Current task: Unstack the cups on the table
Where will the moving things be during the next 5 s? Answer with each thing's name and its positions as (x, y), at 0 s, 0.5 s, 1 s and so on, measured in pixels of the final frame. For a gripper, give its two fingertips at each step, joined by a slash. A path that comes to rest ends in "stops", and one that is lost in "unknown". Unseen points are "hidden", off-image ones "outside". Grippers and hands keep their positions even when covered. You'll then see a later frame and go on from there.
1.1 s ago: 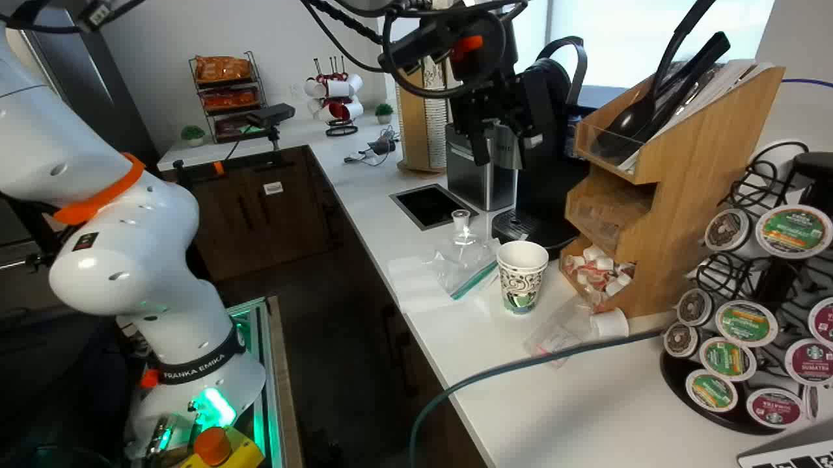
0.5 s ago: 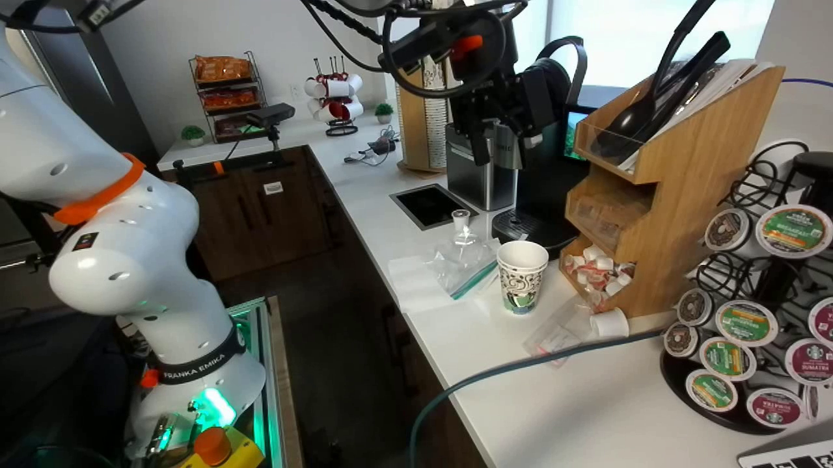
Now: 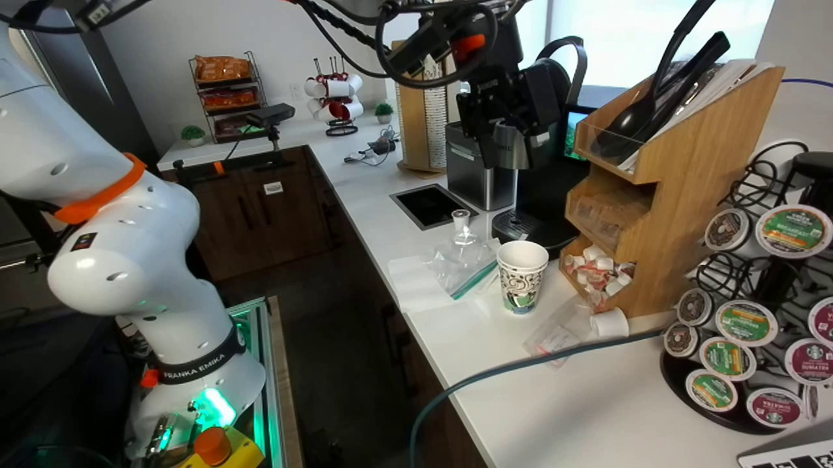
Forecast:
patterned paper cup: (522, 274) (522, 274) (522, 274) (522, 274) (522, 274) (522, 274) (521, 274) (518, 272) (510, 255) (503, 256) (510, 262)
patterned paper cup: (521, 279) (521, 279) (521, 279) (521, 279) (521, 279) (521, 279) (520, 279) (518, 276) (510, 260) (503, 261) (513, 281)
gripper: (539, 168)/(494, 169) (501, 243)/(481, 232) (495, 250)/(477, 233) (491, 273)/(473, 241) (509, 269)/(497, 235) (524, 277)/(516, 245) (521, 274)/(518, 261) (519, 271)/(519, 270) (513, 255)/(512, 254) (506, 252)/(506, 251) (516, 261)/(516, 259)

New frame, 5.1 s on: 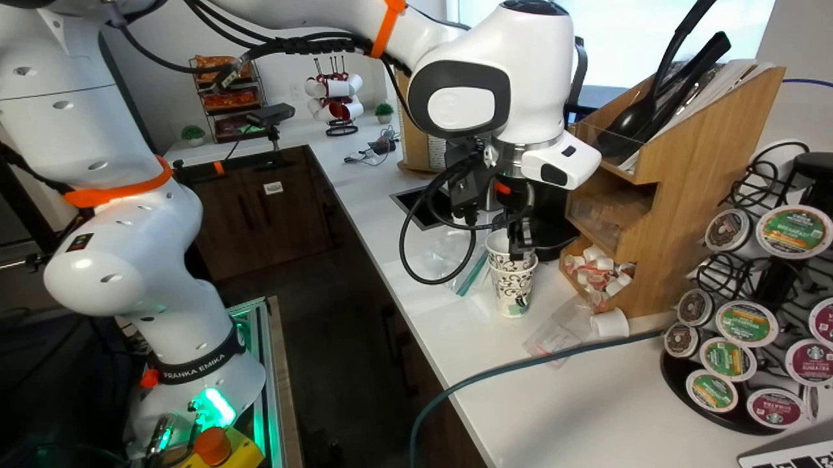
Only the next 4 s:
patterned paper cup: (512, 263) (516, 243) (534, 234) (558, 238) (581, 319) (596, 367) (592, 367) (592, 376) (584, 382)
gripper: (515, 260)/(515, 259) (518, 241)/(517, 240) (532, 211)/(531, 209) (554, 228)/(555, 226) (557, 328)/(558, 325) (565, 363)/(567, 361) (563, 368)/(566, 366) (564, 371)/(566, 369) (551, 382)/(580, 356)

